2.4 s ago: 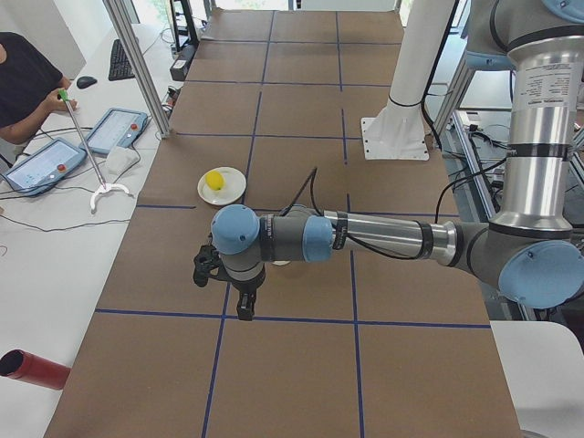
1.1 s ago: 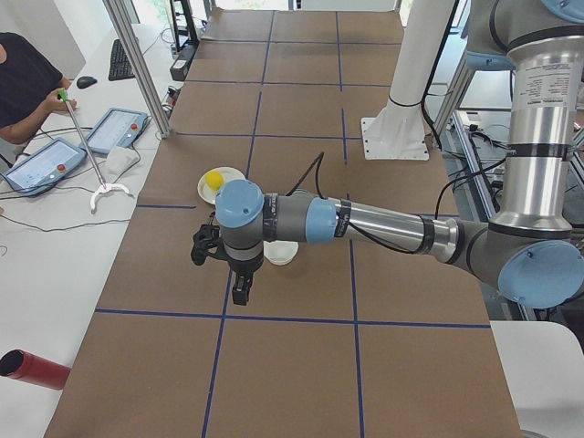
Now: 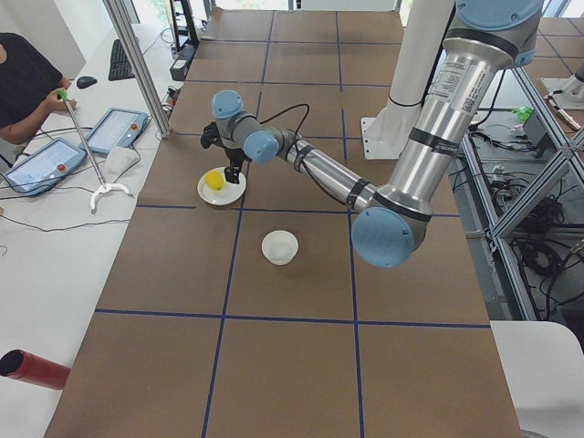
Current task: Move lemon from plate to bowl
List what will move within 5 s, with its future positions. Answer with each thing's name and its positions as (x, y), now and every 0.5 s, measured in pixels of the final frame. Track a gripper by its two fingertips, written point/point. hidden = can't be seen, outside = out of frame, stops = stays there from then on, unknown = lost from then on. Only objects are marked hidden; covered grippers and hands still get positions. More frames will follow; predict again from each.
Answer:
yellow lemon: (214, 180) (214, 180) (214, 180) (215, 180) (216, 180) (217, 181) (218, 180) (224, 183) (242, 196) (261, 212) (282, 234)
robot's left gripper: (237, 184)/(249, 164) (217, 178)/(236, 165) (196, 177)/(216, 167) (199, 181)/(219, 171) (207, 184)/(226, 174) (210, 185)/(228, 175) (211, 187)/(228, 178) (211, 184)/(224, 177) (223, 190)/(236, 182) (265, 230)/(276, 218) (282, 246)/(288, 231)

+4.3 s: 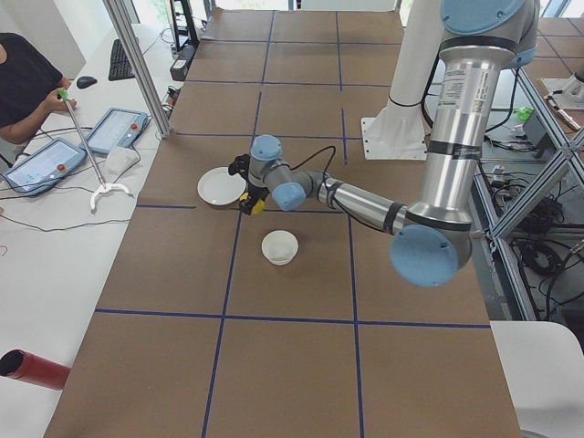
yellow lemon: (253, 203) (274, 226) (283, 238) (285, 244) (286, 250) hidden hidden hidden hidden hidden hidden
robot's left gripper: (248, 213)/(260, 203) (279, 243)/(287, 229) (282, 248)/(288, 233) (281, 252)/(287, 238) (279, 256)/(289, 236) (277, 246)/(287, 224) (258, 288)/(273, 260) (268, 323)/(278, 290) (275, 321)/(284, 287) (272, 322)/(276, 288) (269, 321)/(273, 286)

